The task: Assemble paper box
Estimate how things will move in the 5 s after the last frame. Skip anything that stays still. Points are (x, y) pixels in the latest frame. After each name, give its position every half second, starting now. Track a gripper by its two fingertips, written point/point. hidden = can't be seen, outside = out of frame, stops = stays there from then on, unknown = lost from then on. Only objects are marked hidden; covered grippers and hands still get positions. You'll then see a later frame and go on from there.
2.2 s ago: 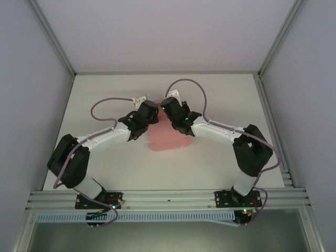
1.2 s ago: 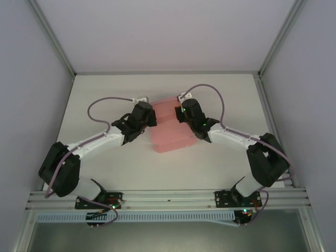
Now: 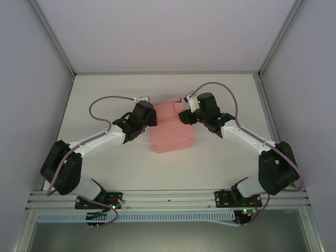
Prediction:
pink paper box: (171, 125) (173, 123) (175, 121) (176, 120) (172, 121) (174, 126) (179, 134) (172, 128) (170, 121) (168, 118) (168, 124)
robot's left gripper: (152, 113)/(152, 113) (154, 113)/(154, 113) (157, 111)/(157, 111) (153, 112)/(153, 112) (150, 111)/(150, 111) (152, 112)/(152, 112) (169, 113)/(169, 113) (170, 106)/(170, 106) (169, 99)/(169, 99) (171, 96)/(171, 96) (169, 104)/(169, 104)
robot's right gripper: (181, 111)/(190, 106) (184, 103)/(185, 103) (192, 100)/(193, 100) (189, 98)/(190, 98) (178, 101)/(190, 97) (193, 94)/(212, 91) (184, 109)/(195, 109) (176, 107)/(185, 107) (174, 100)/(181, 103) (174, 99)/(180, 103) (177, 104)/(187, 107)

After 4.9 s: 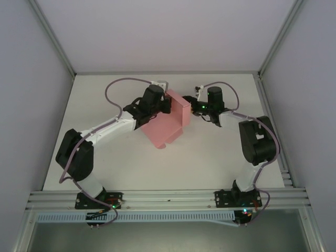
pink paper box: (167, 119) (164, 140) (153, 149) (163, 143) (164, 141) (162, 133) (161, 124) (164, 123) (169, 124) stops
robot's left gripper: (170, 100)/(170, 100) (160, 116)/(160, 116) (159, 129)/(159, 129) (164, 123)/(167, 132) (152, 94)/(168, 107) (115, 106)/(136, 107) (110, 109)/(131, 108) (110, 110)/(131, 108) (126, 111)/(145, 114) (140, 106)/(153, 115) (149, 110)/(154, 115)
robot's right gripper: (174, 102)/(183, 105) (205, 106)/(223, 107) (213, 112)/(233, 113) (214, 114)/(233, 114) (187, 123)/(201, 115) (162, 129)/(169, 119) (169, 127)/(170, 126) (184, 135)/(185, 135) (177, 126)/(193, 125) (186, 107)/(198, 100) (184, 111)/(187, 108)

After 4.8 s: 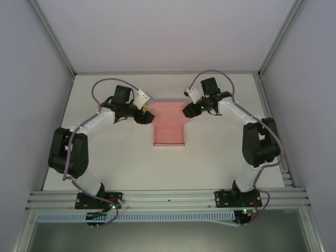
pink paper box: (169, 123) (169, 124) (171, 124) (171, 123) (172, 121) (172, 119) (172, 122) (172, 128) (172, 131) stops
robot's left gripper: (147, 109)/(154, 116) (152, 111)/(154, 113) (155, 113)/(156, 115) (158, 111)/(158, 111) (162, 107)/(162, 107) (161, 105)/(161, 105) (159, 115)/(159, 115) (155, 120)/(171, 124) (145, 115)/(164, 113) (147, 126)/(161, 120) (153, 131)/(161, 128)
robot's right gripper: (184, 110)/(189, 105) (185, 111)/(186, 110) (187, 112)/(187, 112) (188, 109)/(188, 109) (189, 102)/(189, 102) (186, 107)/(186, 107) (186, 113)/(186, 113) (184, 121)/(184, 121) (184, 122)/(185, 122) (185, 127)/(185, 127) (185, 135)/(191, 133)

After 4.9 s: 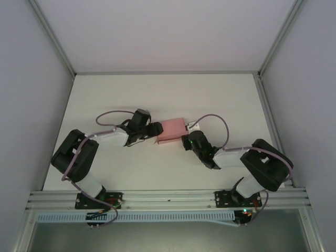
pink paper box: (171, 131) (171, 130) (173, 129) (175, 128) (178, 127) (182, 123) (185, 121) (185, 122) (180, 129) (174, 138) (173, 141)
robot's left gripper: (152, 131)/(161, 128) (156, 129)/(159, 127) (159, 127)/(159, 127) (163, 123)/(163, 123) (158, 116)/(167, 116) (173, 117)/(184, 136) (173, 112)/(181, 131) (175, 115)/(179, 126) (174, 118)/(177, 127) (167, 138)/(169, 146) (167, 139)/(169, 146)
robot's right gripper: (184, 133)/(188, 131) (188, 141)/(203, 137) (189, 122)/(204, 123) (181, 124)/(188, 126) (183, 123)/(187, 124) (189, 116)/(192, 122) (188, 115)/(191, 122) (188, 116)/(191, 123) (192, 108)/(198, 123) (202, 103)/(210, 105) (188, 128)/(195, 124)

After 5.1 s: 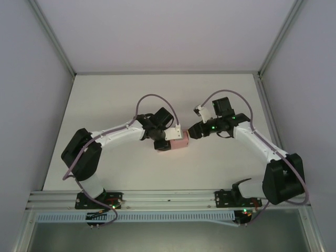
robot's left gripper: (168, 138)/(169, 146) (168, 137)/(170, 145) (168, 135)/(169, 143) (167, 135)/(168, 143) (167, 132)/(170, 142) (165, 120)/(173, 138) (147, 123)/(156, 131) (150, 127)/(159, 135) (151, 131)/(160, 140) (152, 138)/(153, 138) (153, 136)/(153, 136)
robot's right gripper: (188, 131)/(194, 126) (187, 130)/(188, 129) (187, 127)/(187, 127) (185, 127)/(185, 127) (186, 128)/(186, 128) (184, 128)/(184, 128) (184, 129)/(184, 129) (184, 129)/(184, 129) (184, 129)/(184, 129) (184, 130)/(184, 130) (184, 134)/(184, 134)

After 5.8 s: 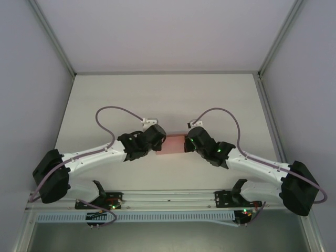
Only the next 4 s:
pink paper box: (171, 144) (173, 146) (175, 147) (177, 149) (179, 152) (179, 154) (178, 154) (182, 151) (184, 149)
robot's left gripper: (155, 137)/(155, 137) (158, 143)/(158, 143) (160, 144)/(160, 144) (161, 144)/(161, 144) (154, 147)/(170, 151) (150, 140)/(168, 141) (157, 148)/(165, 149) (166, 153)/(168, 153) (171, 151)/(172, 151)
robot's right gripper: (186, 135)/(186, 135) (188, 137)/(188, 137) (177, 139)/(194, 134) (190, 136)/(201, 137) (192, 139)/(199, 142) (190, 141)/(195, 143) (189, 141)/(195, 143) (190, 140)/(194, 141) (194, 136)/(198, 136)

